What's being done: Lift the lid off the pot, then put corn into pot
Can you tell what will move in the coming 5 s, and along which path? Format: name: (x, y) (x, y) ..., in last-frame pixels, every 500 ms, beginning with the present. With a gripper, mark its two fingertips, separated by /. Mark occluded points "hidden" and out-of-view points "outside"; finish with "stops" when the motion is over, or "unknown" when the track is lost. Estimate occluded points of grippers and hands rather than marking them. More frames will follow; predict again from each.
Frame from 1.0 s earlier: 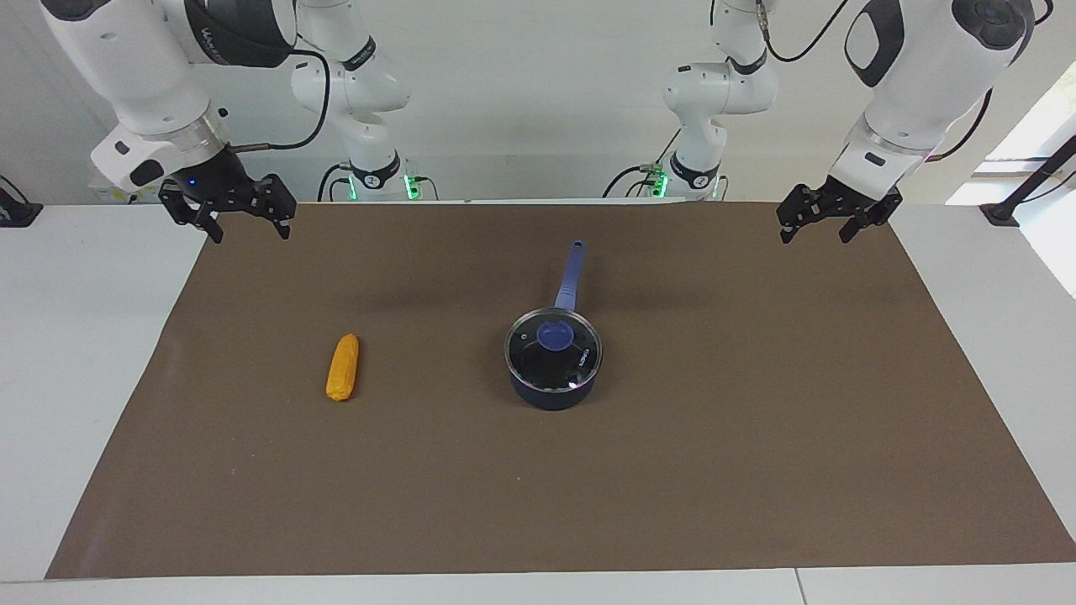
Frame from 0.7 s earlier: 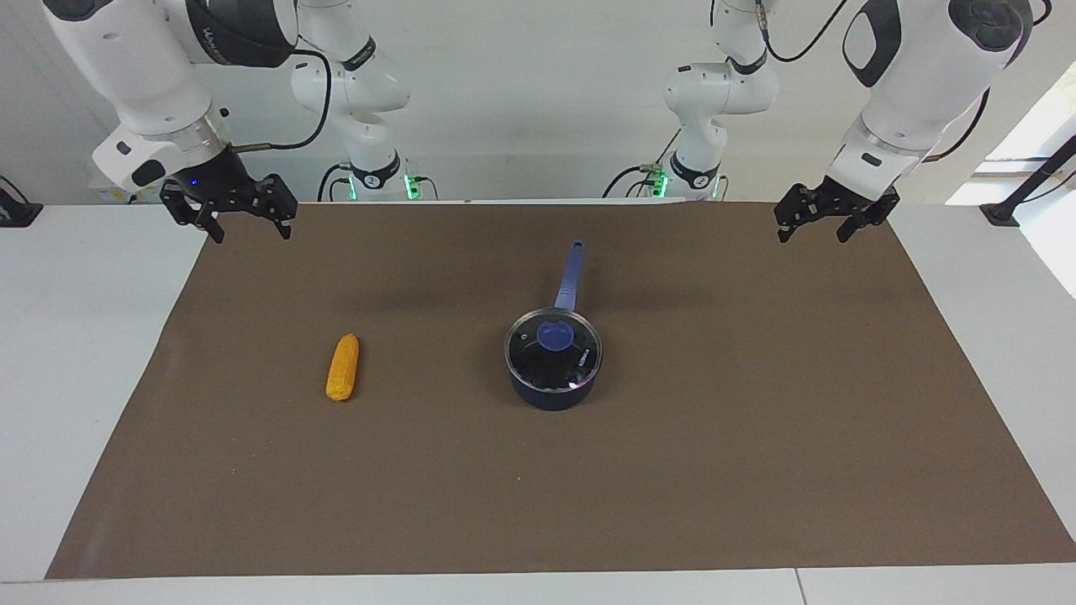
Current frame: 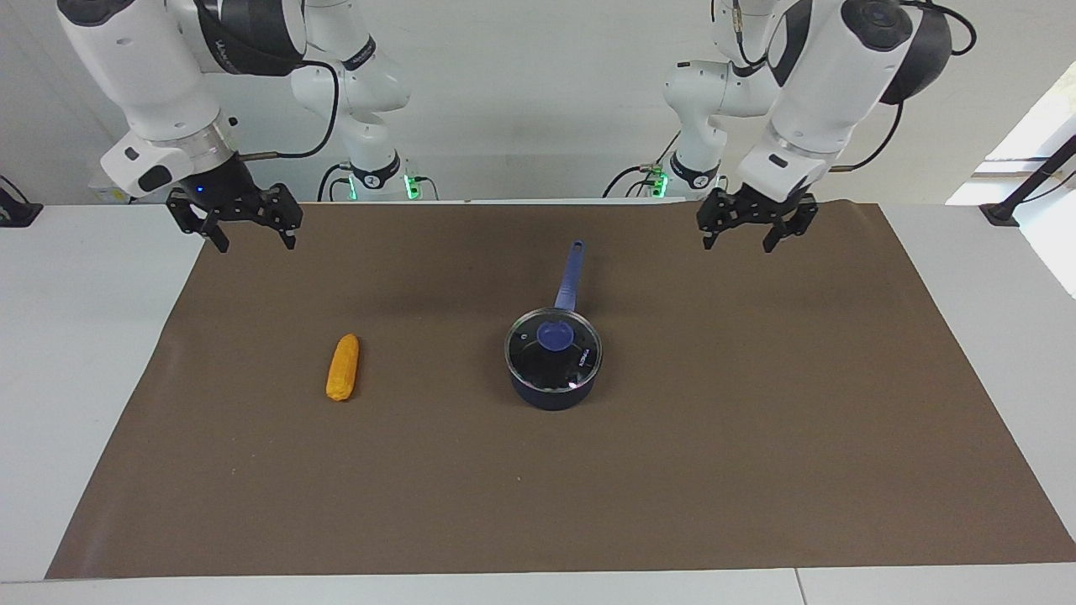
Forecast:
yellow corn cob: (343, 366) (343, 366) (343, 366) (344, 367) (351, 367) (358, 351) (373, 335) (388, 330) (401, 328) (482, 323) (545, 342)
glass lid with blue knob: (553, 348) (553, 348) (553, 348) (553, 348) (553, 348) (553, 348) (555, 349) (555, 350) (572, 339) (687, 337) (796, 342)
robot's left gripper: (713, 246)/(769, 248) (588, 309)/(641, 313) (545, 328)/(596, 331) (534, 335)/(585, 339) (531, 340)/(581, 344) (533, 341)/(583, 344) (535, 344)/(579, 346) (539, 345)/(573, 347) (543, 335)/(579, 337) (670, 328)/(707, 324) (822, 339)/(856, 339)
robot's right gripper: (227, 247)/(289, 244) (297, 309)/(349, 310) (322, 346)/(369, 346) (332, 358)/(370, 358) (343, 358)/(362, 358) (349, 337)/(368, 335) (366, 318)/(387, 316) (379, 315)/(401, 314) (384, 314)/(405, 313) (464, 304)/(485, 303) (555, 340)/(574, 339)

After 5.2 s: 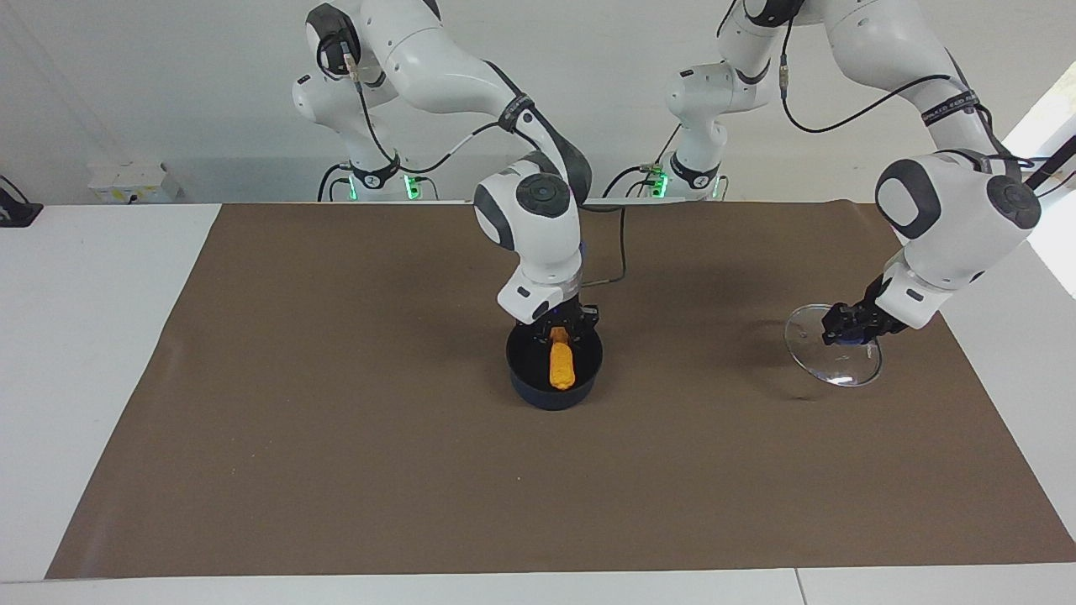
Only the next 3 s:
glass lid with blue knob: (834, 344) (813, 351) stops
robot's left gripper: (829, 342)/(861, 341) (807, 349)/(837, 347) (801, 349)/(836, 347) (831, 324)/(879, 321) (829, 260)/(880, 258) (797, 240)/(849, 238) (795, 237)/(850, 234)
robot's right gripper: (550, 348)/(569, 347) (510, 346)/(559, 345) (374, 283)/(433, 283) (256, 221)/(319, 223) (233, 229)/(295, 231) stops

